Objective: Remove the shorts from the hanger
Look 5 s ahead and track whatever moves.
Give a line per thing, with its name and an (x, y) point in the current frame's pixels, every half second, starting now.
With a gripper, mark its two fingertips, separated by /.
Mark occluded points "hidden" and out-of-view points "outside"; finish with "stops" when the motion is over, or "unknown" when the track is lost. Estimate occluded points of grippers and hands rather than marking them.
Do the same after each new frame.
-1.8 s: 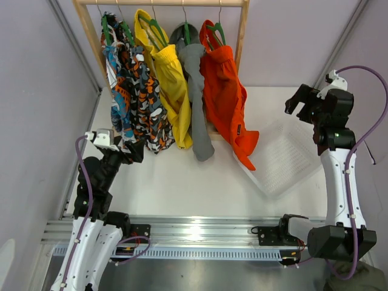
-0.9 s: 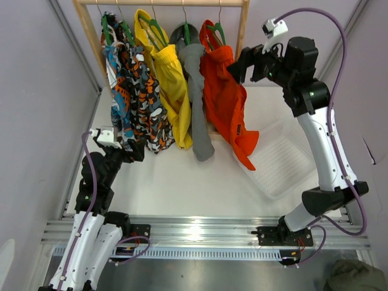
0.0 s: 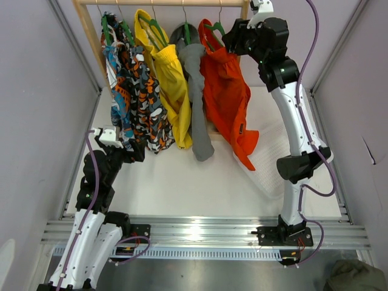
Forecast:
orange shorts: (226, 95) (227, 91) (230, 93) (233, 98) (257, 111) (269, 161) (263, 166) (258, 170) stops
green hanger: (216, 36) (215, 34) (219, 36) (224, 44) (255, 68) (237, 141) (223, 149) (212, 154) stops
robot's left gripper: (123, 138)/(145, 140) (123, 138)/(145, 141) (124, 139)/(145, 141) (125, 138)/(147, 141) (135, 137)/(154, 142) (155, 144)/(164, 153) (184, 170)/(189, 169) (186, 173)/(197, 163) (188, 168)/(198, 158) (186, 170)/(194, 162) (176, 159)/(176, 159)
robot's right gripper: (223, 38)/(234, 37) (223, 39)/(224, 39) (226, 31)/(227, 31) (233, 48)/(233, 47) (272, 75)/(273, 74) (261, 142)/(261, 141) (229, 151)/(229, 150) (225, 151)/(225, 150) (226, 152)/(226, 151) (226, 154)/(226, 153) (234, 150)/(234, 150)

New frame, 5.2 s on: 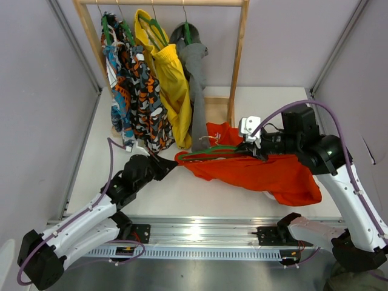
orange shorts: (258, 168) (258, 169) (252, 170) (247, 170) (244, 168) (234, 162) (234, 158) (236, 157) (239, 154) (239, 157) (235, 168)
green hanger: (215, 152) (212, 146) (205, 159) (199, 168) (190, 167) (185, 163) (188, 159) (188, 158) (186, 154) (172, 156) (178, 142)
robot's left gripper: (176, 162)/(176, 162) (163, 163)/(174, 161) (162, 151)/(176, 171) (183, 167)/(188, 183) (183, 174)/(183, 174) (184, 173)/(184, 173) (189, 169)/(189, 169) (190, 168)/(190, 168) (174, 172)/(174, 172) (150, 177)/(150, 177) (162, 164)/(162, 164)
robot's right gripper: (236, 149)/(236, 149) (234, 142)/(234, 142) (220, 155)/(220, 155) (209, 161)/(209, 160) (209, 157)/(207, 144) (222, 148)/(229, 130) (211, 149)/(225, 132) (215, 136)/(219, 132) (244, 121)/(244, 120) (246, 133)/(247, 132) (230, 181)/(229, 165)

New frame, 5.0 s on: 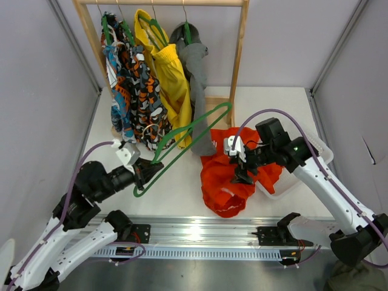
green hanger: (178, 141) (191, 155) (194, 170) (191, 177) (198, 156) (226, 91) (245, 58) (235, 50) (230, 39) (225, 42) (225, 44)
robot's left gripper: (163, 164)/(163, 164) (172, 169)/(172, 169) (173, 179)/(173, 179) (173, 182)/(173, 182) (152, 153)/(165, 177) (137, 147)/(157, 165) (145, 155)/(163, 171) (146, 155)/(164, 172) stops
robot's right gripper: (230, 181)/(229, 163) (245, 179)/(242, 151) (242, 177)/(238, 151) (235, 174)/(234, 172) (242, 168)/(242, 167) (268, 114)/(268, 114) (272, 95)/(272, 94) (259, 79)/(259, 79) (249, 69)/(249, 68) (241, 75)/(249, 72) (251, 102)/(271, 85)

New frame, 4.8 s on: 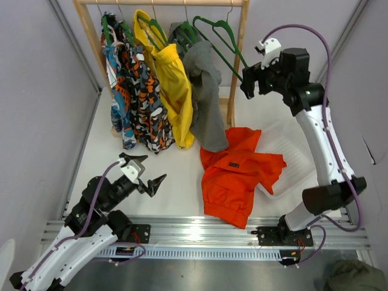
orange shorts: (236, 173) (236, 173) (236, 173) (234, 174) (227, 175) (227, 160) (266, 134) (300, 115) (300, 119) (286, 137) (286, 140)
robot's right gripper: (242, 86)/(263, 75) (244, 155)/(247, 130) (237, 189)/(228, 169) (230, 195)/(221, 178) (221, 191)/(221, 189) (229, 149)/(229, 147) (291, 104)/(292, 103) (337, 78)/(339, 76) (326, 83)/(328, 82) (305, 108)/(307, 107) (304, 111)/(306, 110)

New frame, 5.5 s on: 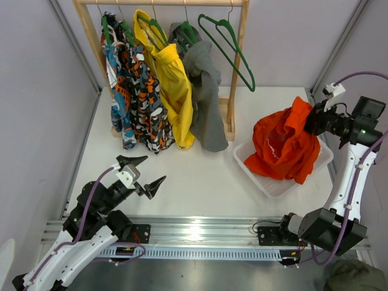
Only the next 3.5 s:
orange shorts: (285, 144) (279, 155) (278, 158) stops
robot's left gripper: (148, 157)/(165, 175) (148, 157)/(166, 175) (151, 158)/(168, 176) (150, 157)/(168, 173) (147, 156)/(165, 170) (143, 155)/(163, 168) stops
robot's right gripper: (296, 120)/(298, 119) (282, 142)/(289, 139) (285, 141)/(303, 135) (296, 128)/(320, 127) (305, 126)/(330, 127) (309, 123)/(332, 126) (307, 120)/(330, 123) (297, 121)/(321, 121)

